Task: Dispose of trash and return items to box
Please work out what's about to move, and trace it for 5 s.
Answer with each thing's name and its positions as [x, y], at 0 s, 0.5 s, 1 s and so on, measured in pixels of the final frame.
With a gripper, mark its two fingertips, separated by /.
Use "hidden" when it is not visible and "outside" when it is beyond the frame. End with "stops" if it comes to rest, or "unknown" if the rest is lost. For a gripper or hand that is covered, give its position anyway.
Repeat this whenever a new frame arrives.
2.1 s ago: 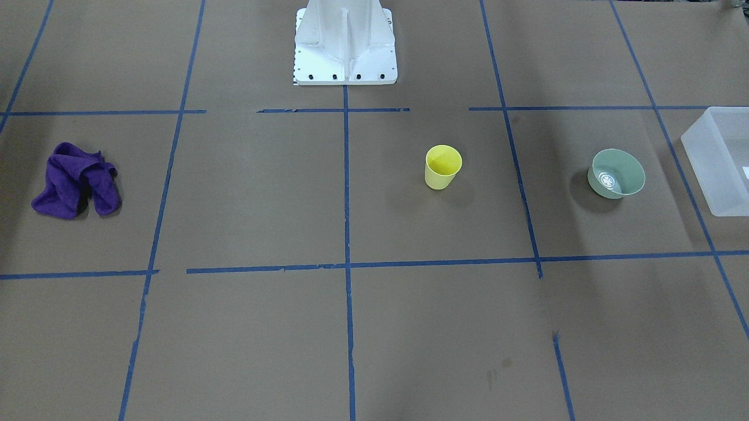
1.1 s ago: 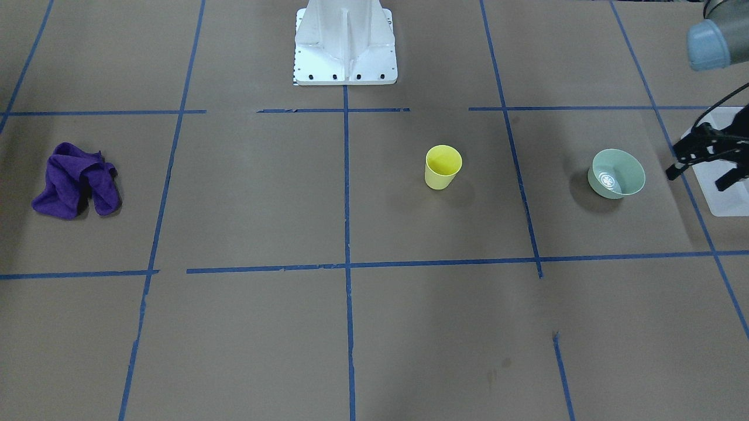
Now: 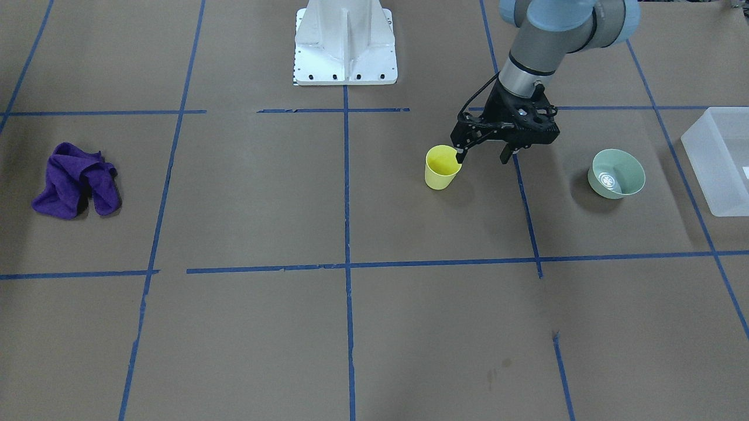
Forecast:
yellow cup: [442, 167] [442, 167] [442, 167] [442, 165] [441, 162] [490, 166] [544, 170] [605, 178] [675, 190] [745, 202] hidden
purple cloth: [76, 182] [76, 182] [76, 182] [76, 182] [76, 182] [76, 182] [76, 182] [76, 183] [75, 184] [74, 185] [50, 180]
robot's left gripper: [501, 162]/[461, 162] [482, 165]/[444, 166] [473, 162]/[436, 162] [459, 164]/[446, 164] [456, 161]/[455, 161] [483, 157]/[482, 157] [545, 166]/[544, 166] [631, 176]/[629, 176] [729, 189]/[727, 189] outside outside
robot's right gripper: outside outside outside outside outside outside [47, 178]/[2, 176] [79, 165]/[37, 166] [84, 164]/[57, 165] [62, 165]/[59, 165] [25, 140]/[23, 140]

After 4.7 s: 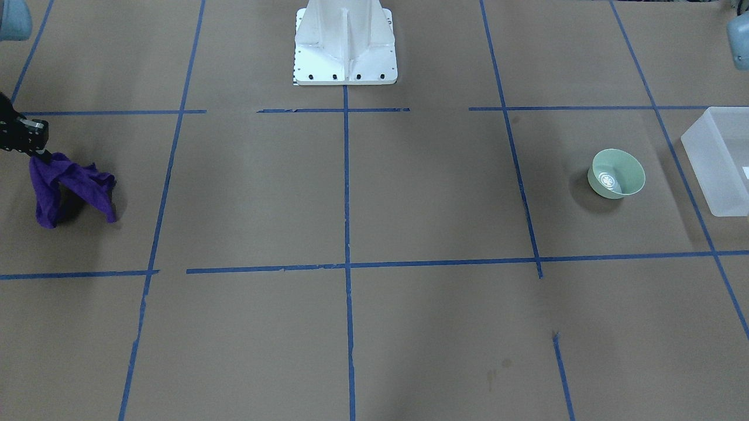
yellow cup: hidden hidden hidden hidden [747, 161] [747, 168] [748, 175] [748, 179] stops
purple cloth: [68, 187] [42, 177] [17, 167] hidden hidden hidden hidden hidden hidden hidden hidden
robot's left gripper: outside outside outside outside outside outside outside outside/[737, 172] [717, 179]/[675, 169] [668, 167]/[633, 159] [652, 168]/[621, 163]
robot's right gripper: [50, 160]/[47, 160] [16, 130]/[13, 130] outside outside outside outside outside outside outside outside outside

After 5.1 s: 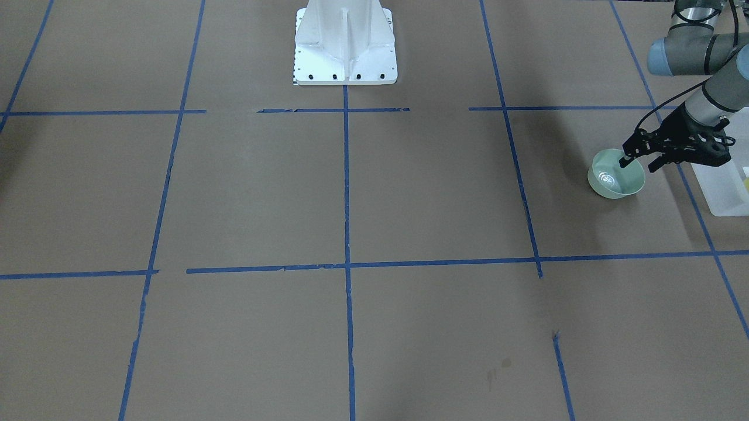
pale green bowl: [617, 173] [612, 171] [608, 169] [603, 163] [613, 157] [667, 151] [742, 146] hidden hidden hidden hidden
robot's left gripper: [650, 169]/[621, 164] [634, 174]/[628, 173] [631, 173]/[630, 173] [628, 171]/[627, 171] [627, 159]/[626, 159] [688, 156]/[687, 156] outside outside outside outside outside

